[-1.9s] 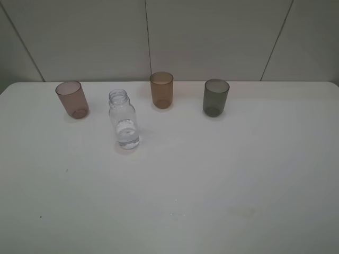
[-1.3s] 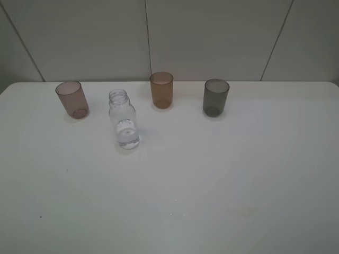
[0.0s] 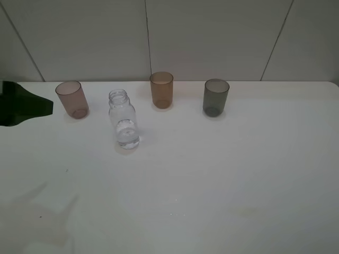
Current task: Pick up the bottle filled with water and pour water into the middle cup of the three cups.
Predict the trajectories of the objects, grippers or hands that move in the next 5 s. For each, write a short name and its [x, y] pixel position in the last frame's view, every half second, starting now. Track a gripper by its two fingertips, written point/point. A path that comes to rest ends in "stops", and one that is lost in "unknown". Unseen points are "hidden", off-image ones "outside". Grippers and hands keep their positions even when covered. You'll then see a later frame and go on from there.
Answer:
clear plastic bottle: [124, 120] [124, 120] [124, 120] [124, 120] [124, 120] [125, 119] [126, 118] [129, 117] [129, 116] [127, 112] [123, 86]
black robot gripper: [53, 107]/[6, 89] [105, 126]/[71, 110] [115, 134]/[83, 119] [125, 143]/[94, 128] [138, 132]/[108, 119] [144, 126]/[114, 113] [147, 123]/[117, 110] [148, 118]/[120, 107] [147, 117]/[121, 107] [144, 113]/[120, 104] [139, 91]/[117, 79]

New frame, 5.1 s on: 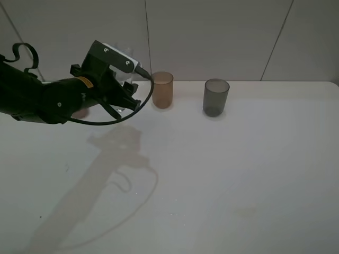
clear plastic bottle: [121, 79] [123, 68] [123, 65] [122, 64] [125, 66] [125, 63] [121, 58] [123, 55] [124, 54] [124, 52] [125, 50]
black robot gripper: [138, 85]/[116, 72] [134, 70]/[119, 54] [132, 67]/[122, 50] [129, 68]/[123, 49] [130, 71]/[126, 52] [131, 71]/[128, 51] [126, 67]/[127, 47] [126, 63]/[129, 44] [125, 62]/[129, 42] [125, 60]/[130, 41] [126, 58]/[132, 40]

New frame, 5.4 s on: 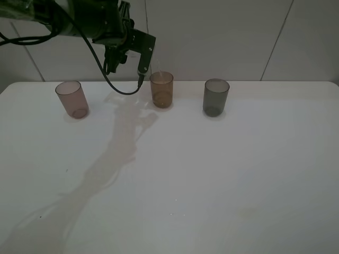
clear plastic bottle: [125, 49] [125, 47] [125, 46] [126, 45] [126, 44] [127, 46] [129, 47] [130, 44] [131, 40] [133, 51] [127, 85]
black robot gripper: [126, 57]/[132, 39] [126, 56]/[133, 38] [126, 56]/[136, 38] [126, 55]/[137, 38] [126, 55]/[137, 38] [127, 55]/[139, 39] [129, 56]/[141, 40] [134, 52]/[137, 34] [140, 46]/[133, 28] [145, 55]/[130, 39] [144, 92]/[124, 77]

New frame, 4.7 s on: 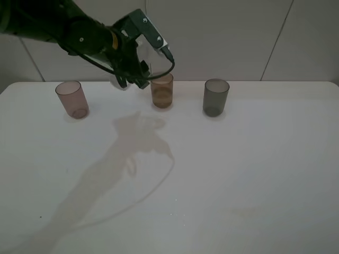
clear plastic bottle: [134, 62] [123, 97] [120, 99] [122, 112] [121, 115] [120, 116] stops
black robot gripper: [148, 66]/[130, 50] [141, 107]/[120, 92] [139, 105]/[115, 94] [141, 118]/[116, 108] [137, 107]/[110, 96] [130, 83]/[98, 72] [108, 68]/[69, 55] [58, 72]/[11, 56] outside outside outside

